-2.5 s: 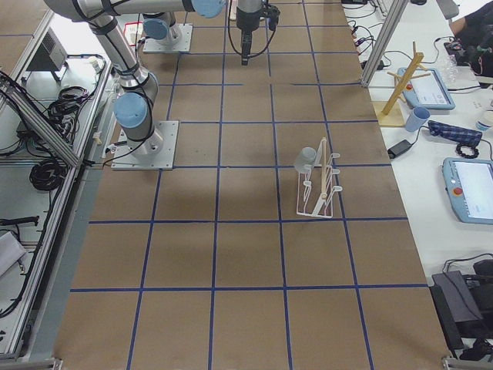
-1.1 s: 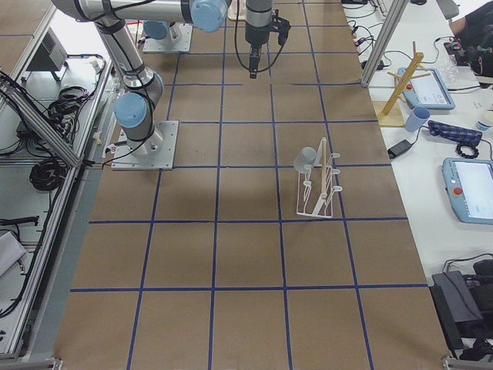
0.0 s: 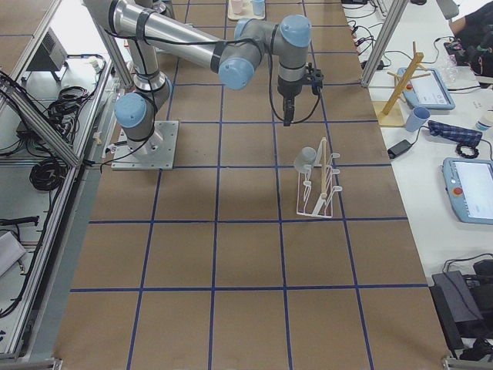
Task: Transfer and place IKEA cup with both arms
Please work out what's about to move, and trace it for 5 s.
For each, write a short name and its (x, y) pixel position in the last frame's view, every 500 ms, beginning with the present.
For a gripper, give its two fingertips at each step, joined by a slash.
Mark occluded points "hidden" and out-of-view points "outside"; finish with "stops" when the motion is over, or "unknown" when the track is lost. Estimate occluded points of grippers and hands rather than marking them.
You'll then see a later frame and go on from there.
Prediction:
pale grey plastic cup: (305, 160) (305, 160) (305, 160) (305, 160) (305, 160) (305, 160) (305, 160) (305, 160) (305, 158) (306, 156) (302, 139)
robot's right gripper: (291, 119)/(293, 138) (299, 133)/(302, 152) (302, 140)/(305, 158) (305, 144)/(307, 162) (306, 146)/(308, 164) (306, 147)/(308, 165) (306, 149)/(309, 166) (308, 149)/(311, 165) (309, 150)/(311, 163) (310, 148)/(312, 161) (309, 135)/(312, 148)

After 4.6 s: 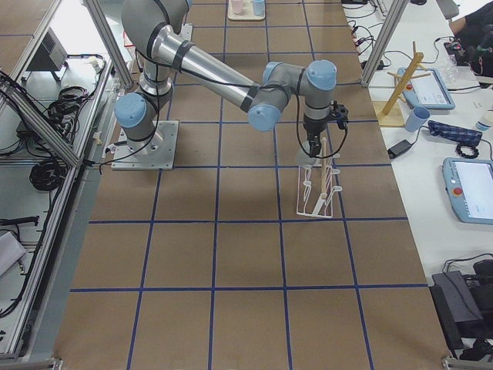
pale grey plastic cup: (306, 155) (301, 133) (296, 113) hidden hidden hidden hidden hidden hidden hidden hidden
robot's right gripper: (310, 145)/(312, 158) (309, 131)/(311, 144) (298, 94)/(301, 109) (288, 47)/(288, 64) (284, 12)/(283, 30) (276, 3)/(276, 21) outside/(274, 9) outside/(272, 4) outside/(271, 3) outside outside

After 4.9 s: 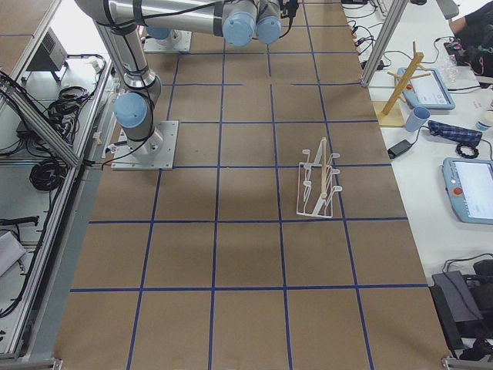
robot's right gripper: outside outside outside outside outside outside outside outside/(266, 20) (261, 16)/(257, 43) (257, 44)/(252, 67) (259, 61)/(255, 78)

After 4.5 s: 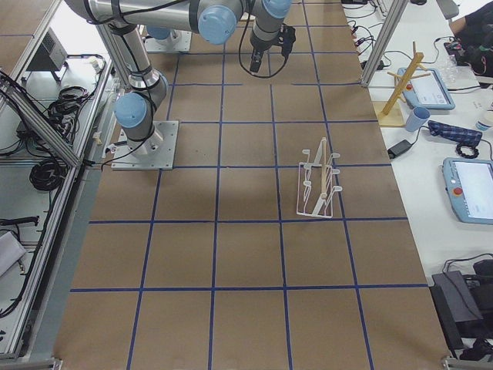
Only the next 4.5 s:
robot's right gripper: (257, 45)/(252, 68) (259, 61)/(255, 78) (253, 62)/(248, 76) (245, 56)/(243, 71) stops

